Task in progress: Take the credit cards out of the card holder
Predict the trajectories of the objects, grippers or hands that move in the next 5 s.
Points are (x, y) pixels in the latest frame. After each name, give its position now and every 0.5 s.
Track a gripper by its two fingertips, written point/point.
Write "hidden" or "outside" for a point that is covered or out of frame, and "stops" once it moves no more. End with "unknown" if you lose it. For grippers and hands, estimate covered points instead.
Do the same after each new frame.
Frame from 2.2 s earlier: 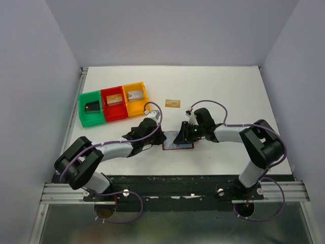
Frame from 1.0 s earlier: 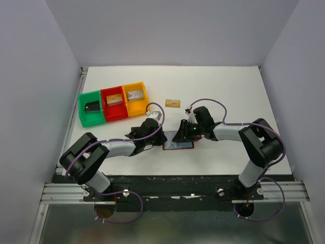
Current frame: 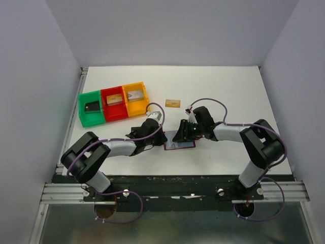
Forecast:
silver credit card: (172, 140) (172, 139) (172, 139) (172, 140) (172, 139) (174, 139) (176, 139) (177, 140) stops

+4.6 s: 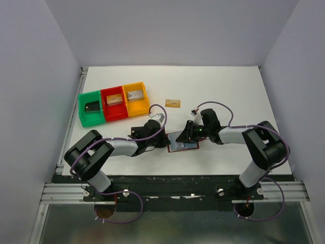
red card holder: (183, 141) (183, 140) (182, 141) (180, 142) (180, 142) (178, 142) stops
silver credit card: (178, 141) (179, 141) (180, 141) (182, 141) (183, 141) (187, 139) (189, 136) (187, 138) (175, 151) (175, 154) (175, 155)
robot's left gripper: (170, 142)/(170, 142) (170, 142)/(170, 142) (169, 142)/(169, 142) (168, 142)/(168, 142) (167, 142)/(167, 142) (166, 143)/(166, 143) (159, 141)/(166, 141) (158, 127)/(169, 130) (165, 133)/(168, 143) (169, 141)/(170, 146) (169, 143)/(170, 146)
robot's right gripper: (176, 140)/(179, 141) (177, 139)/(179, 140) (179, 139)/(180, 140) (180, 140)/(181, 140) (181, 140)/(181, 140) (188, 139)/(188, 139) (193, 133)/(193, 133) (188, 137)/(188, 137) (178, 151)/(178, 151) (176, 154)/(176, 154) (176, 154)/(176, 154)

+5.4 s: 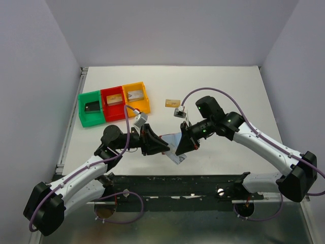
silver credit card: (175, 155) (171, 148) (167, 141) (165, 135) (171, 127) (190, 107) (196, 104) (196, 108) (195, 111) stops
robot's left gripper: (170, 146)/(170, 147) (171, 149)/(171, 149) (160, 138)/(160, 138) (157, 132)/(157, 132) (159, 131)/(159, 131) (146, 121)/(152, 124) (150, 127)/(158, 130) (154, 129)/(160, 133) (153, 130)/(160, 133) (152, 130)/(160, 131) (144, 135)/(157, 132)
robot's right gripper: (176, 153)/(176, 153) (176, 153)/(176, 152) (179, 137)/(184, 133) (173, 136)/(175, 134) (173, 136)/(173, 136) (197, 107)/(197, 107) (199, 103)/(199, 103) (202, 109)/(202, 109) (202, 108)/(205, 110) (205, 106)/(210, 108) (196, 133)/(203, 133)

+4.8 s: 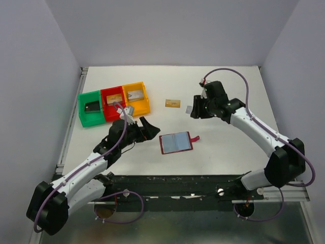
robot's left gripper: (148, 131)/(159, 129) (147, 137)/(159, 134) (152, 139)/(163, 137) (157, 140)/(167, 139) (159, 141)/(169, 141) (159, 144)/(169, 143) (161, 144)/(170, 144) (165, 143)/(174, 145) (168, 141)/(177, 143) (157, 138)/(168, 139) (156, 139)/(165, 139)
robot's right gripper: (193, 115)/(199, 115) (195, 140)/(201, 140) (196, 140)/(196, 140) (193, 145)/(193, 145) (193, 146)/(193, 146) (193, 147)/(193, 147) (193, 147)/(193, 147) (192, 147)/(192, 147) (192, 147)/(192, 147) (193, 144)/(193, 144) (194, 139)/(199, 139)

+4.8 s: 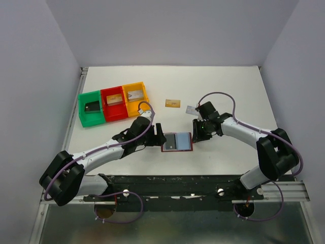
robot's left gripper: (156, 139)/(166, 139) (162, 139)/(162, 139) (166, 140)/(166, 140) (166, 141)/(166, 141) (166, 141)/(166, 141) (166, 140)/(166, 140) (164, 142)/(164, 142) (164, 142)/(164, 142) (164, 139)/(164, 139) stops
robot's right gripper: (193, 141)/(197, 141) (187, 136)/(190, 136) (175, 139)/(177, 140) stops

